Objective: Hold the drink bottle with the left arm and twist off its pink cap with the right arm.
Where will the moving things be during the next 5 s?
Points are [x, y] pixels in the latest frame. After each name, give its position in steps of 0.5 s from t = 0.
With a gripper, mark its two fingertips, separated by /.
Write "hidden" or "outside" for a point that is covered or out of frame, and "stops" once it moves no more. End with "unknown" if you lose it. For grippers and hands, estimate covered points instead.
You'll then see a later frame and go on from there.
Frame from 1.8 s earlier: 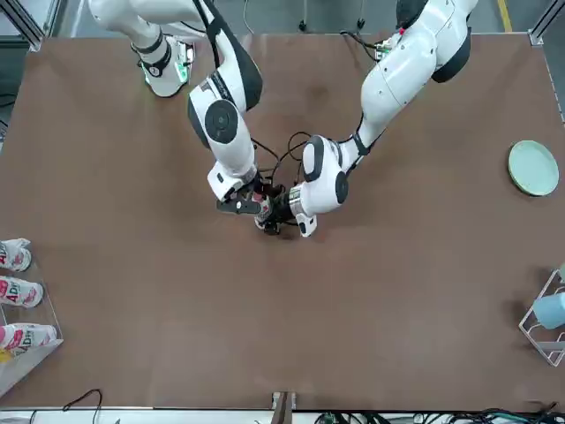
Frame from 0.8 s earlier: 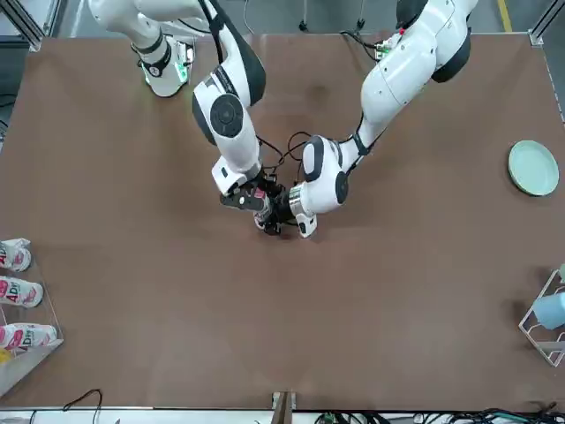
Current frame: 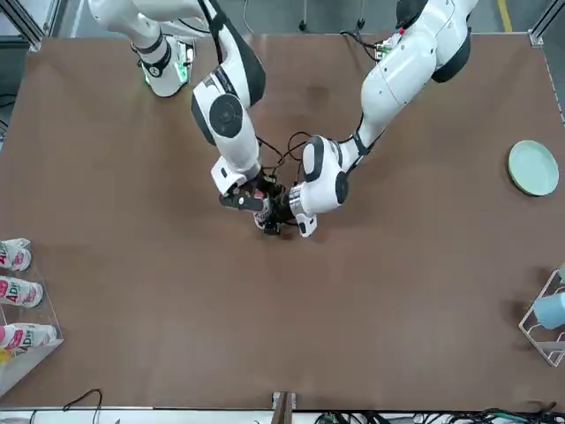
pink bottle cap: [259, 193] [259, 193] [258, 194] [258, 195] [258, 195] [252, 199] [221, 215] [193, 238] [188, 256] [192, 260] [192, 259]
left gripper: [266, 195]/[252, 193] [266, 195]/[252, 193] [265, 196]/[252, 194] [265, 196]/[252, 194] [265, 196]/[252, 194] [259, 199]/[245, 198] [228, 215]/[215, 214] [200, 237]/[187, 238] [194, 255]/[181, 257] [198, 258]/[185, 262] [200, 257]/[185, 262]

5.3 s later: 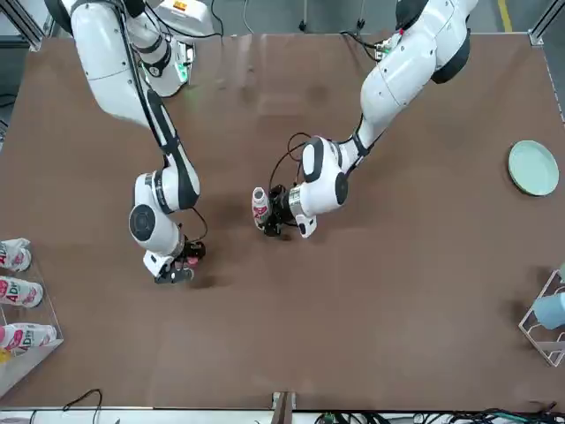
left gripper: [202, 256]/[184, 262] [174, 245]/[162, 251] [146, 234]/[141, 240] [113, 209]/[110, 215] [77, 174]/[74, 181] [47, 146]/[44, 155] stops
right gripper: [260, 226]/[263, 211] [260, 230]/[264, 209] [261, 234]/[265, 207] [264, 238]/[269, 208] [269, 242]/[275, 212] [278, 249]/[284, 218] [305, 268]/[311, 236] [333, 287]/[337, 253] [341, 293]/[345, 259] [368, 291]/[376, 261] [405, 276]/[410, 261]

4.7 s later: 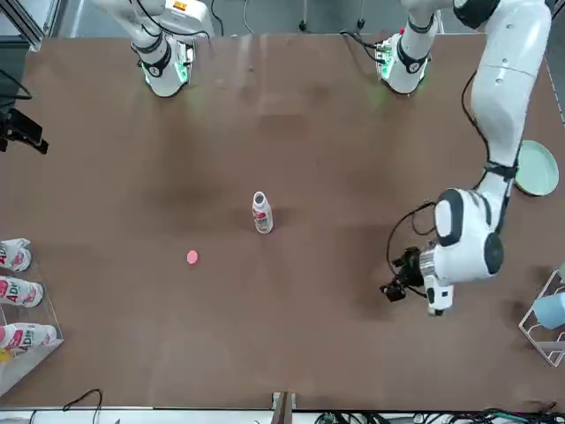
right gripper: [380, 289]/[391, 262] [422, 268]/[422, 260] [467, 223]/[464, 216] [501, 170]/[500, 160] [499, 171]/[496, 162] [496, 172]/[494, 163] [495, 172]/[493, 163] [500, 171]/[497, 162] [502, 173]/[499, 163] stops

